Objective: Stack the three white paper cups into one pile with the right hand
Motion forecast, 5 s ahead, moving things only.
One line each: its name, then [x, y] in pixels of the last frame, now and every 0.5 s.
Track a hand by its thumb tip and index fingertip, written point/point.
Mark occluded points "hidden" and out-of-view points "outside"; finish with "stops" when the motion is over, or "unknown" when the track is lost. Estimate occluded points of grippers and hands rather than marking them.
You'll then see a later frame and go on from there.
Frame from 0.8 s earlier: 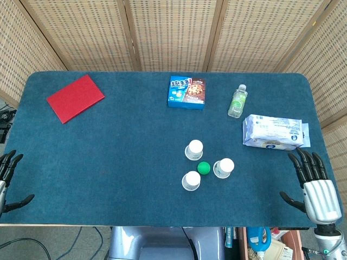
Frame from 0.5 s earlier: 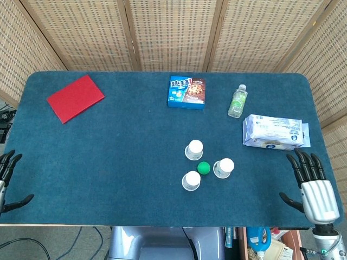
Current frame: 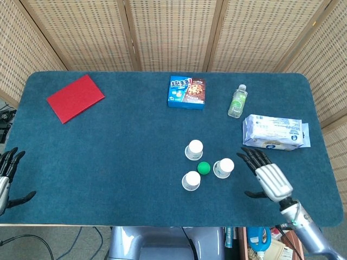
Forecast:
white paper cup: [223, 168] [223, 168] [223, 167] [217, 158] [204, 147] [198, 142] [198, 143] [198, 146] [194, 149] stops
right robot hand: [245, 192]/[237, 154] [225, 181]/[216, 153] [221, 175]/[215, 155] [216, 165]/[212, 149] [203, 154]/[199, 139] [196, 149]/[192, 135] [196, 150]/[192, 135] [199, 153]/[192, 133] [201, 163]/[185, 124] [197, 189]/[177, 158] [195, 194]/[176, 168]

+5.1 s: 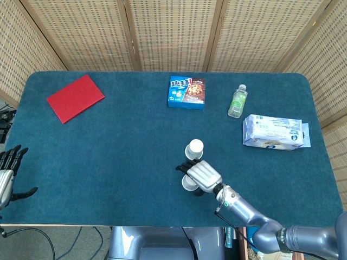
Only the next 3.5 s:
white paper cup: [191, 181] [190, 180] [188, 178] [195, 151] [197, 146] [198, 146] [196, 147] [195, 148]
right robot hand: [195, 194]/[176, 168] [193, 187]/[183, 173] [191, 184]/[182, 170] [198, 158]/[190, 143] [199, 153]/[191, 138] [205, 156]/[193, 135] [208, 158]/[194, 132] [238, 170]/[231, 135]

